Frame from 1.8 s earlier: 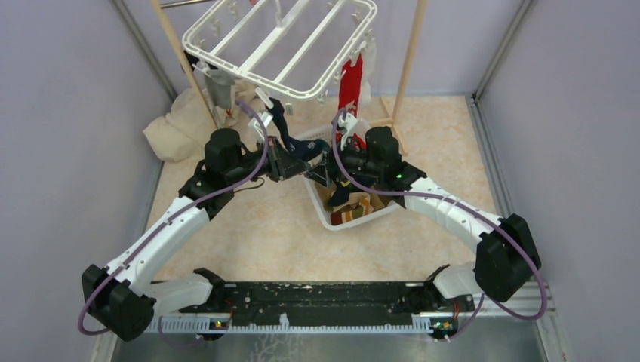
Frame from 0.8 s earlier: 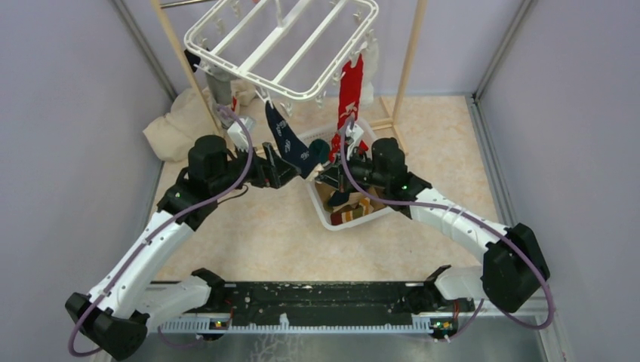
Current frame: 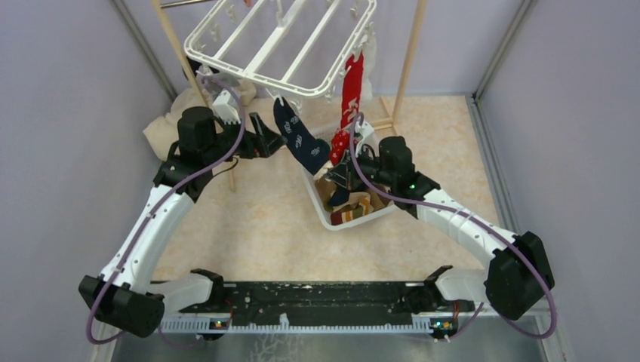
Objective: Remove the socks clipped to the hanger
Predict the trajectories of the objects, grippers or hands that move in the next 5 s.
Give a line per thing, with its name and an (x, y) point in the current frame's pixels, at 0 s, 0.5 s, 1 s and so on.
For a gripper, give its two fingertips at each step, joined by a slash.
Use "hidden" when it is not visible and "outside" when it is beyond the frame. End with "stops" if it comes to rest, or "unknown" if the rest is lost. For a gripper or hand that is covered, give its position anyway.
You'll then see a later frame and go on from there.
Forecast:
navy patterned sock: (303, 141) (299, 142) (297, 141) (295, 138) stops
red patterned sock: (349, 107) (351, 90) (353, 87) (351, 92) (349, 97) (349, 96) stops
robot's left gripper: (265, 139)/(285, 139) (258, 115)/(280, 114) (253, 118)/(275, 113) (255, 109)/(276, 104) (254, 105)/(277, 98) (250, 100)/(272, 93) (251, 97)/(272, 90) (256, 96)/(276, 89) (261, 97)/(275, 92) (256, 96)/(276, 89) (256, 95)/(273, 88)
robot's right gripper: (326, 173)/(326, 173) (321, 172)/(321, 172) (319, 167)/(319, 167) stops

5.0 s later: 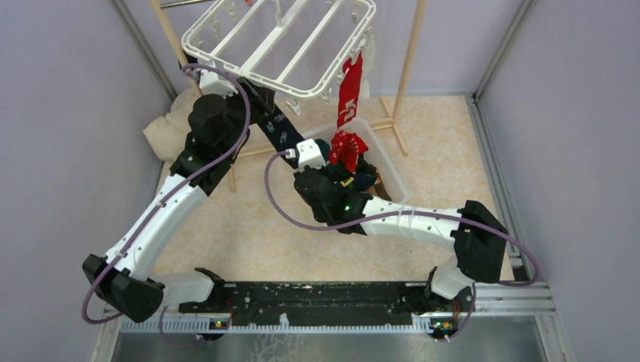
navy patterned sock: (291, 136) (296, 152) (316, 169) (341, 165) (337, 176) (330, 182) stops
white sock: (365, 68) (367, 83) (369, 81) (365, 79) (370, 67) (365, 73) stops
robot's left gripper: (257, 94)/(272, 88) (259, 88)/(264, 86) (260, 90)/(266, 88) (254, 111)/(280, 105) (245, 139)/(270, 134) (245, 160)/(269, 157) (247, 165)/(271, 161) (260, 166)/(285, 161) (261, 166)/(286, 161) (258, 167)/(283, 163) (255, 167)/(281, 163)
robot's right gripper: (314, 168)/(314, 168) (314, 170)/(315, 170) (328, 167)/(328, 167) (361, 151)/(362, 151) (339, 169)/(347, 167) (332, 186)/(360, 183) (324, 163)/(348, 169) (335, 123)/(344, 128) (324, 120)/(329, 125) (330, 121)/(331, 123) (331, 153)/(349, 149)

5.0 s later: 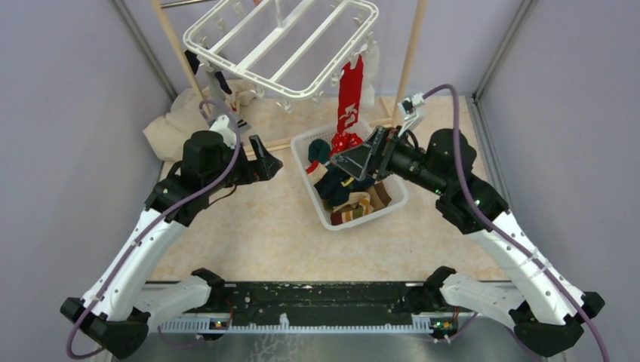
red patterned sock: (349, 95) (349, 95) (349, 96) (349, 94) (350, 93) (351, 91) (346, 99) (326, 118) (310, 127) (298, 131) (294, 128)
white sock: (369, 75) (367, 75) (369, 76) (368, 75) (369, 72) (371, 69) (370, 72) (361, 88) (352, 104) (335, 115) (325, 116)
grey striped sock: (222, 101) (222, 105) (222, 105) (221, 106) (221, 106) (222, 107) (222, 106) (222, 98) (230, 77) (242, 56) (247, 54)
dark sock with red trim: (214, 79) (213, 79) (214, 79) (214, 79) (213, 79) (215, 80) (217, 81) (215, 70) (232, 55) (257, 39) (265, 36)
robot's left gripper: (255, 167)/(281, 163) (258, 198)/(282, 194) (264, 181)/(288, 180) (264, 175)/(287, 175) (264, 174)/(288, 174) (265, 173)/(288, 174) (270, 169)/(292, 170) (275, 164)/(296, 167) (277, 160)/(298, 166) (276, 163)/(296, 170) (283, 167)/(305, 173)
robot's right gripper: (332, 155)/(351, 151) (350, 182)/(378, 179) (356, 144)/(381, 146) (339, 114)/(361, 112) (335, 103)/(353, 100) (342, 106)/(344, 105) (331, 115)/(331, 115) (308, 137)/(308, 136) (293, 147)/(293, 147) (287, 150)/(287, 150) (285, 147)/(286, 147)

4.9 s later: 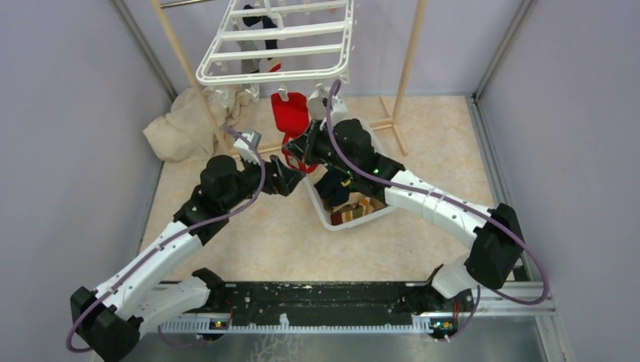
white sock: (324, 116) (334, 115) (345, 113) stops
grey striped sock: (248, 54) (241, 55) (234, 56) (232, 57) (237, 57) (238, 55) (235, 58) stops
dark sock with red trim: (266, 35) (258, 40) (249, 45) (243, 44) (250, 44) (249, 43) (247, 42) stops
robot's left gripper: (282, 167)/(304, 173) (286, 165)/(308, 171) (293, 163)/(301, 165) (305, 168)/(305, 168) (304, 167)/(304, 167) (306, 165)/(306, 165) (300, 169)/(301, 169) stops
robot's right gripper: (286, 146)/(286, 146) (282, 151)/(283, 151) (282, 151)/(283, 151) (285, 153)/(292, 153) (304, 145)/(323, 142) (309, 133)/(326, 127) (306, 124)/(321, 115) (304, 116)/(319, 108) (302, 100)/(320, 93) (295, 87)/(313, 80) (294, 84)/(312, 78)

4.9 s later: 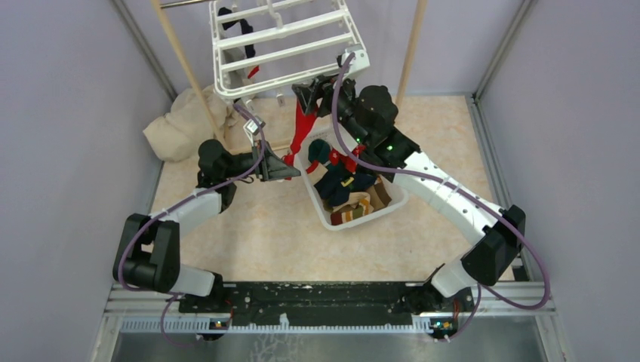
red patterned sock: (302, 130) (305, 131) (306, 138) (303, 164) (307, 158) (327, 166) (339, 191) (340, 188) (341, 184) stops
white sock: (343, 113) (344, 113) (344, 113) (343, 115) (350, 108) (352, 101) (370, 84) (364, 72) (360, 66) (361, 71) (366, 87)
grey striped sock: (233, 60) (231, 61) (229, 60) (228, 59) (231, 69) (224, 76) (226, 85) (224, 94) (220, 101) (220, 102) (226, 94)
dark sock with red trim: (244, 43) (242, 43) (240, 44) (239, 50) (240, 56) (229, 59) (228, 71) (217, 82) (209, 87) (209, 83) (222, 70)
robot's left gripper: (299, 172)/(299, 172) (299, 172)/(299, 172) (299, 172)/(299, 172) (299, 172)/(299, 172) (299, 170)/(299, 170) (319, 174)/(319, 174) (338, 190)/(340, 189) (340, 187)/(349, 186) (324, 170)/(340, 172) (315, 167)/(333, 171) (314, 166)/(331, 170)
robot's right gripper: (294, 84)/(312, 78) (294, 80)/(308, 75) (298, 77)/(301, 76) (294, 79)/(306, 75) (302, 108)/(331, 98) (354, 124)/(385, 117) (359, 137)/(391, 133) (348, 147)/(380, 143) (344, 140)/(373, 138) (335, 139)/(353, 137) (338, 177)/(355, 174)

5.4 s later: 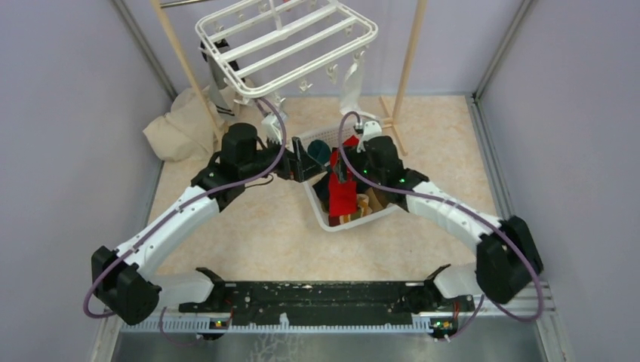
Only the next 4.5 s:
white sock: (351, 91) (343, 104) (345, 102) (347, 101) (358, 89) (364, 74) (363, 64) (360, 60) (361, 64) (362, 66)
grey striped sock: (222, 83) (232, 69) (231, 70) (229, 72) (222, 83) (221, 94) stops
dark sock with red trim: (228, 68) (238, 55) (238, 55) (238, 55) (226, 65) (217, 77) (212, 83) stops
robot's left gripper: (307, 163)/(325, 168) (303, 163)/(321, 169) (300, 164)/(318, 170) (300, 165)/(318, 171) (300, 167)/(318, 173) (299, 170)/(318, 176) (298, 171)/(317, 177) (298, 172)/(317, 178) stops
robot's right gripper: (335, 168)/(357, 163) (333, 187)/(352, 175) (330, 197)/(345, 184) (334, 172)/(354, 161) (349, 144)/(376, 139) (353, 123)/(382, 122) (347, 104)/(375, 105) (346, 80)/(373, 82) (360, 85)/(364, 85) (350, 84)/(353, 84)

